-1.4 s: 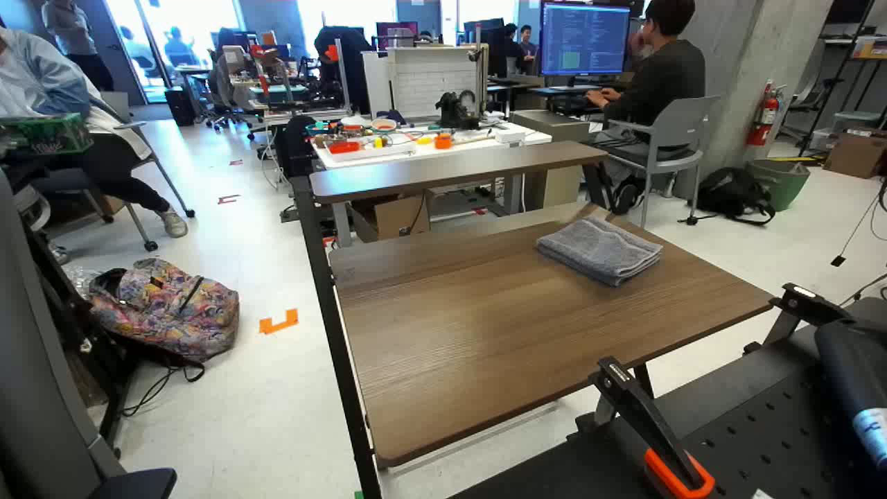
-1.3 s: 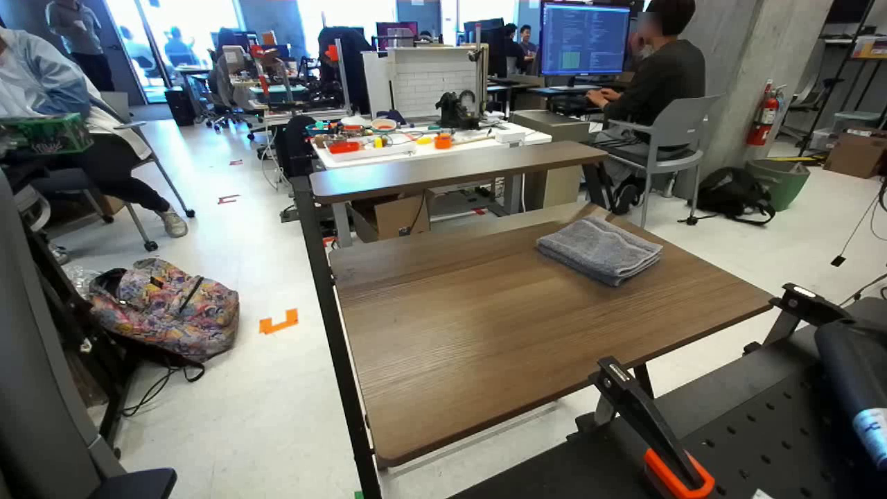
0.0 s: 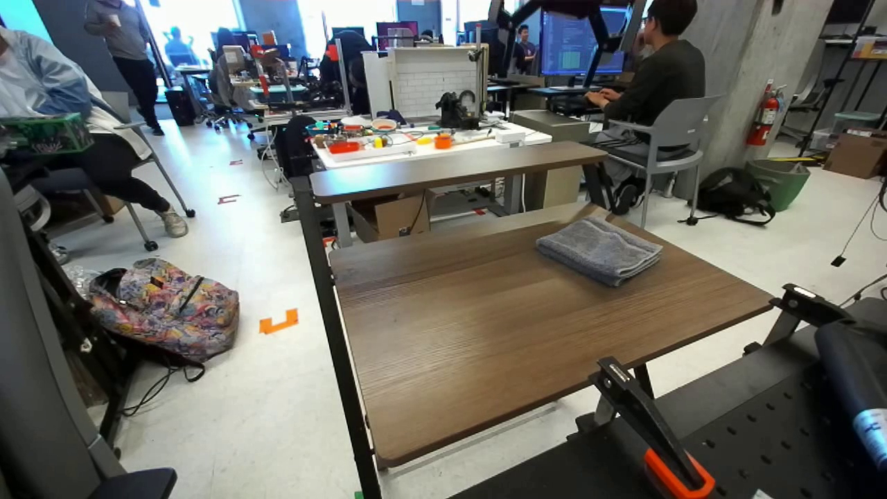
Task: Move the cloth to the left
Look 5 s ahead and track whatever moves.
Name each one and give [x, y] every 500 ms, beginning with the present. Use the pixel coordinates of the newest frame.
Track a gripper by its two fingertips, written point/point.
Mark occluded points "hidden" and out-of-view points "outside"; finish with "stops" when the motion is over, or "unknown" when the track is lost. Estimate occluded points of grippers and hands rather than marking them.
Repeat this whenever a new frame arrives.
folded grey cloth: [599, 249] [599, 249] [599, 249] [599, 249] [599, 249] [599, 249] [595, 250] [576, 255] [546, 267] [512, 281] [483, 295]
gripper: [583, 83]/[510, 68] [582, 152]/[526, 140] [595, 184]/[546, 176] [596, 191]/[548, 184] [615, 208]/[565, 205] [627, 227]/[578, 226] [616, 248]/[569, 246] [595, 252]/[549, 253] [571, 272]/[524, 276] [531, 283]/[483, 290] [502, 295]/[451, 304]

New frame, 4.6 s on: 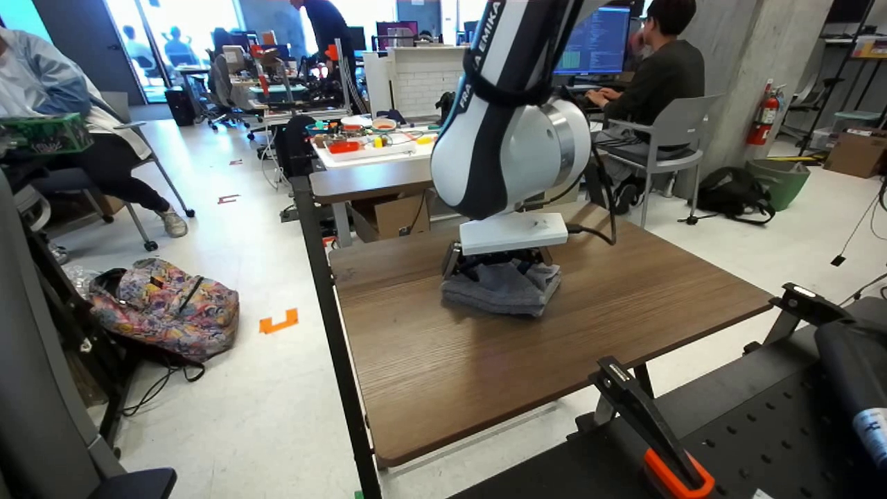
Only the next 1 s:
folded grey cloth: [502, 286] [480, 298] [480, 315]
gripper: [522, 286]/[474, 294] [501, 295]/[450, 305] [511, 292]/[456, 306]

